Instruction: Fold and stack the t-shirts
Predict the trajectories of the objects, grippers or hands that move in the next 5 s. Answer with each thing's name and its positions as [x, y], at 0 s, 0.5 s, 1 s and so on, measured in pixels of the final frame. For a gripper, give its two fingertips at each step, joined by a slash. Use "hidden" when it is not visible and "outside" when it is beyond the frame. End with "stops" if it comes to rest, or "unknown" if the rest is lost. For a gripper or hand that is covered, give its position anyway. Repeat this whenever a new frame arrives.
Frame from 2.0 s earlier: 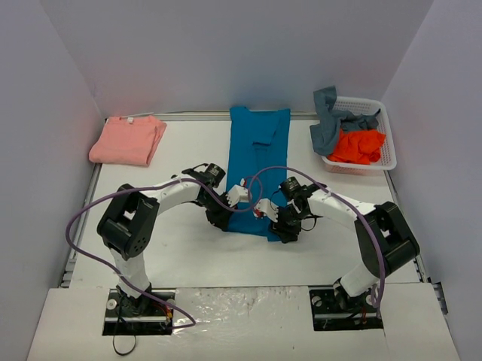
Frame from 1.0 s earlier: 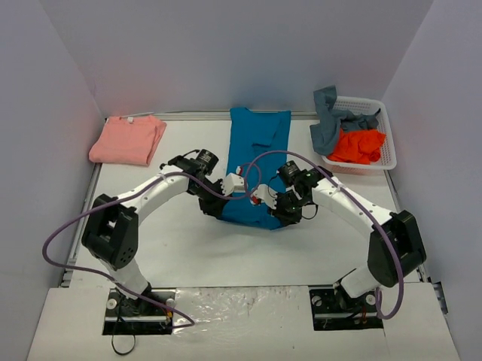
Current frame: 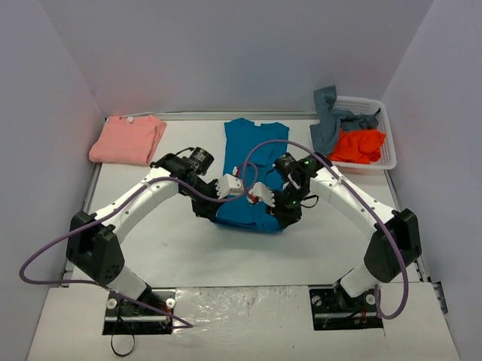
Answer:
blue t-shirt: [253, 176] [252, 173] [252, 171] [252, 168] stops
robot's left gripper: [213, 220]/[213, 220] [214, 197]/[214, 197] [217, 179]/[217, 179] [223, 164]/[223, 164] [224, 159]/[224, 159] [223, 156]/[225, 159] [212, 170]/[213, 173] [211, 198]/[212, 200] [217, 201]/[217, 203] [219, 202]/[219, 204] [217, 205]/[218, 208]
robot's right gripper: [281, 227]/[281, 227] [280, 203]/[280, 203] [280, 187]/[280, 187] [282, 174]/[282, 174] [281, 166]/[281, 166] [278, 171]/[280, 164] [287, 177]/[291, 168] [288, 207]/[293, 198] [293, 209]/[299, 200] [294, 210]/[300, 202] [295, 212]/[301, 204]

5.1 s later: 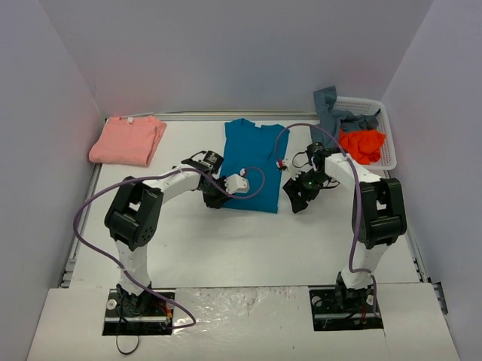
blue t-shirt: [252, 166] [252, 166] [249, 174] [246, 177] [243, 180] [242, 180] [241, 180] [247, 183] [244, 202] stops
robot's left gripper: [218, 204]/[218, 207] [220, 205]/[220, 205] [220, 218]/[220, 218] [219, 224]/[219, 224] [218, 226]/[218, 226] [217, 228]/[217, 228] [215, 227]/[215, 227] [216, 220]/[216, 220] [207, 228]/[207, 228] [206, 221]/[206, 221] [207, 199]/[207, 199]
robot's right gripper: [295, 213]/[301, 204] [295, 212]/[302, 203] [291, 204]/[296, 191] [279, 231]/[279, 218] [273, 233]/[273, 221] [273, 231]/[272, 222] [271, 221]/[271, 221] [279, 217]/[279, 217] [280, 223]/[280, 223] [279, 220]/[279, 220] [276, 192]/[276, 192]

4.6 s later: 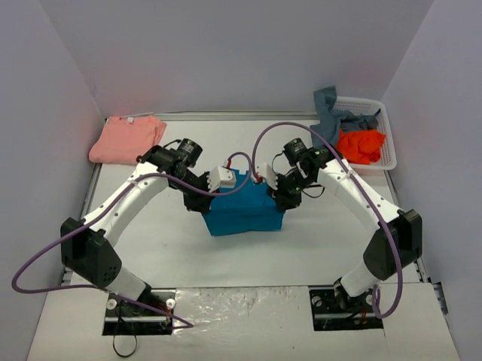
blue t-shirt: [244, 204] [244, 198] [244, 193] [247, 188] stops
robot's left gripper: [207, 214]/[207, 214] [207, 193]/[207, 193] [209, 174]/[209, 174] [208, 170]/[209, 172] [208, 163]/[209, 166] [165, 153]/[168, 154] [149, 166]/[151, 166] [135, 169]/[141, 168] [136, 172]/[147, 170] [140, 171]/[159, 164] [171, 182]/[183, 169]
robot's right gripper: [278, 210]/[278, 210] [275, 185]/[275, 185] [271, 171]/[271, 171] [268, 167]/[268, 167] [269, 170]/[277, 153] [270, 159]/[283, 139] [226, 210]/[231, 189] [226, 212]/[230, 196] [225, 212]/[226, 206] [226, 209]/[226, 209] [226, 206]/[226, 206]

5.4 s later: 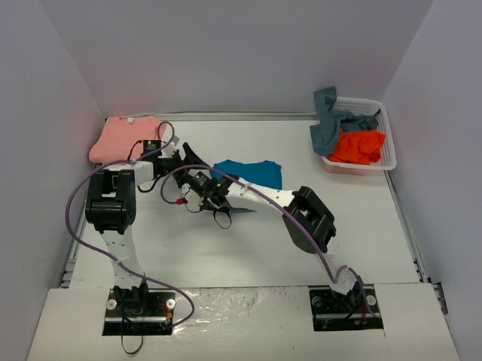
blue t-shirt: [247, 186] [247, 186] [247, 185] [248, 185] [246, 184] [235, 179] [213, 168] [193, 156] [180, 146] [168, 136] [160, 130]
robot's left gripper: [201, 181]/[211, 168] [210, 188]/[221, 175] [216, 189]/[227, 177] [224, 185]/[226, 183] [226, 185]/[226, 184] [210, 177]/[211, 177] [186, 161]/[186, 161] [165, 142]/[165, 142] [150, 128]/[150, 128] [146, 116]/[146, 116] [135, 111]/[135, 111]
robot's right gripper: [225, 204]/[225, 204] [225, 203]/[225, 203] [222, 197]/[222, 197] [224, 199]/[224, 199] [239, 223]/[240, 198] [286, 209]/[294, 184] [282, 228]/[289, 208] [282, 233]/[289, 214] stops

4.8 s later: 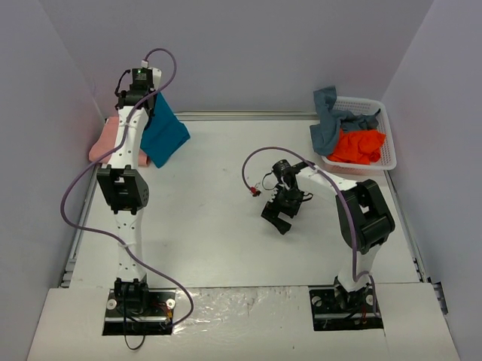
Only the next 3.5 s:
blue t-shirt: [162, 132] [156, 129] [152, 126] [149, 125] [143, 128] [137, 134] stops
robot's left gripper: [140, 111]/[140, 111] [134, 110]/[134, 110] [132, 105]/[132, 105] [129, 104]/[129, 104] [112, 107]/[113, 107] [70, 95]/[84, 99] [100, 126]/[119, 129] [132, 155]/[158, 164]
robot's right gripper: [283, 235]/[291, 216] [283, 234]/[292, 215] [286, 233]/[295, 213] [289, 232]/[298, 212] [290, 232]/[299, 213] [291, 232]/[299, 213] [290, 231]/[299, 211] [281, 212]/[294, 193]

